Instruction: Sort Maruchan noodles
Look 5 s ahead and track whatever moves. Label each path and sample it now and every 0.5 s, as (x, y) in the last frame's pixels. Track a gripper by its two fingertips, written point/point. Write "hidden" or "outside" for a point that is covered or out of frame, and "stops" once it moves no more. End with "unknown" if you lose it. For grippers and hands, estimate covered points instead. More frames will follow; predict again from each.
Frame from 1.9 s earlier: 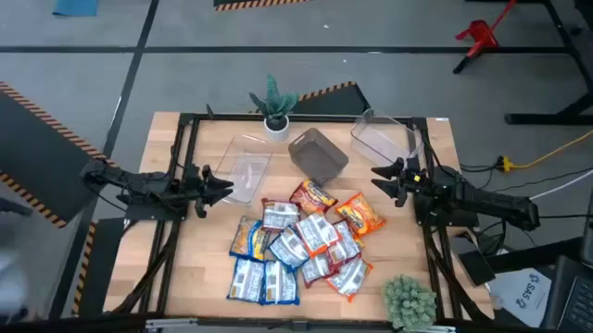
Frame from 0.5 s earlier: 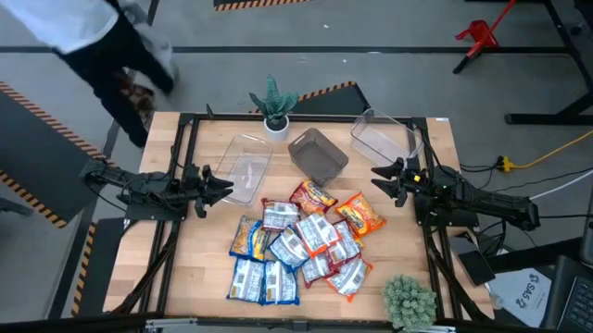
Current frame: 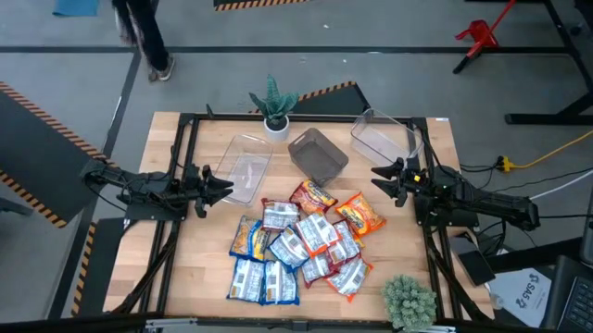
robot's left gripper: (233, 185)/(233, 191) (233, 178)/(232, 183) (228, 167)/(229, 170) (226, 162)/(226, 165) (213, 151)/(210, 152) (195, 144)/(190, 150) (206, 156)/(201, 167) (207, 155)/(200, 168) (209, 155)/(203, 168) (209, 150)/(204, 163) (209, 150)/(205, 162)
robot's right gripper: (371, 180)/(371, 170) (375, 170)/(374, 164) (403, 145)/(398, 138) (374, 151)/(373, 144) (346, 172)/(343, 163) (351, 162)/(353, 150) (364, 200)/(372, 195) (358, 207)/(372, 199) (356, 215)/(370, 205) (356, 217)/(363, 211) (354, 210)/(354, 210)

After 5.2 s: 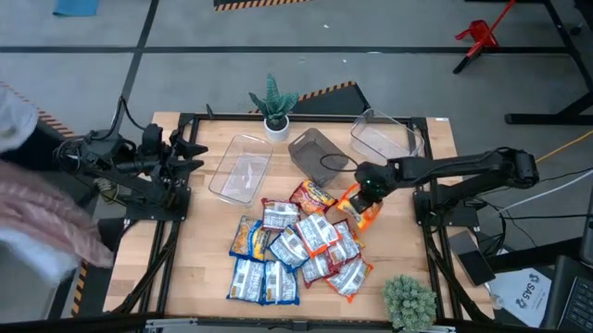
orange noodle packet: (359, 205) (369, 145) (390, 119) (381, 129) (377, 134) (376, 137) (375, 139) (374, 139) (371, 138) stops
robot's right gripper: (357, 204)/(357, 203) (369, 140)/(369, 140) (393, 116)/(393, 116) (383, 121)/(384, 122) (379, 129)/(380, 130) (372, 124)/(381, 129) (383, 132)/(387, 133) (387, 140)/(388, 140) (373, 143)/(374, 143) (377, 131)/(377, 131) (350, 175)/(351, 174)

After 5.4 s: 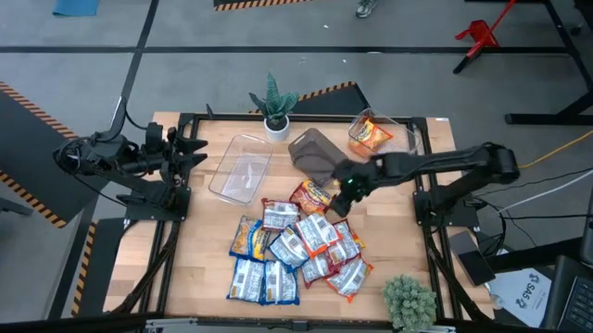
orange packet with white label: (317, 233) (315, 234) (314, 234) (333, 201) (356, 168) (386, 141) (390, 145) (392, 147) (394, 149) stops
robot's right gripper: (329, 208)/(337, 198) (316, 233)/(329, 221) (317, 230)/(319, 229) (323, 215)/(324, 215) (367, 158)/(367, 158) (401, 139)/(401, 139) (395, 144)/(395, 144) (392, 144)/(398, 146) (392, 135)/(399, 137) (395, 150)/(397, 151) (395, 156)/(395, 156)

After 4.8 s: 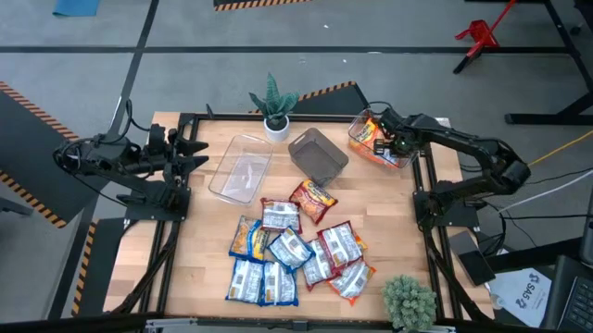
dark red packet with white label: (340, 244) (340, 244) (340, 244) (338, 245) (337, 247) (336, 240) (336, 232) (336, 223) (338, 228) stops
yellow-orange noodle packet: (344, 245) (344, 245) (344, 245) (342, 246) (340, 247) (339, 241) (338, 233) (337, 226) (338, 228) hidden hidden
orange packet with white label: (351, 279) (351, 279) (351, 279) (351, 280) (351, 281) (355, 281) (360, 282) stops
robot's right gripper: (395, 155)/(395, 155) (391, 148)/(393, 148) (364, 168)/(371, 165) (347, 223)/(361, 218) (336, 235)/(350, 233) (336, 235)/(341, 235) (335, 219)/(335, 219) (335, 209)/(335, 209) (343, 211)/(351, 210) (340, 225)/(349, 222) (342, 227)/(343, 227)

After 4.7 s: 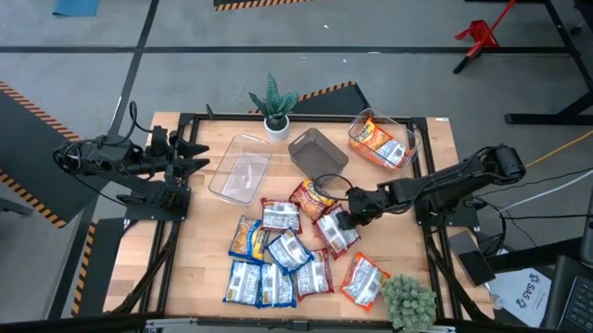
dark red packet with white label: (336, 230) (337, 231) (320, 190) (324, 145) (321, 151) (319, 156) stops
yellow-orange noodle packet: hidden hidden (339, 228) (339, 228) (339, 228) (339, 228) (339, 228) (339, 228) (340, 228) (341, 231) (349, 221)
robot's right gripper: (339, 227)/(347, 225) (342, 227)/(342, 227) (327, 182)/(327, 182) (330, 140)/(330, 140) (325, 145)/(325, 145) (324, 146)/(328, 142) (330, 167)/(333, 161) (347, 223)/(353, 211) (337, 229)/(348, 217) (342, 230)/(345, 227) (345, 222)/(347, 221)

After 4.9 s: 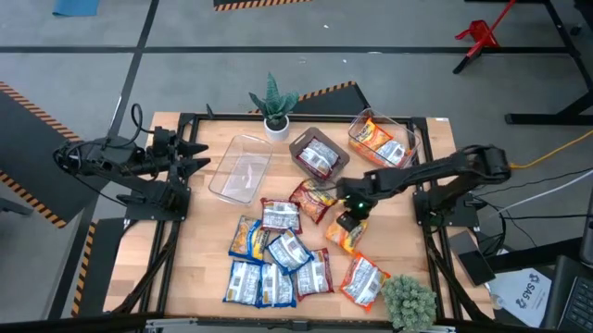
yellow-orange noodle packet: (347, 231) (367, 156) (375, 133) (375, 132) (374, 135) (375, 136) stops
robot's right gripper: (346, 226)/(348, 224) (368, 153)/(371, 154) (387, 130)/(390, 132) (382, 126)/(386, 129) (374, 126)/(381, 131) (371, 128)/(383, 134) (377, 136)/(389, 139) (366, 207)/(377, 202) (362, 255)/(371, 245) (363, 271)/(375, 254) (364, 279)/(372, 264)

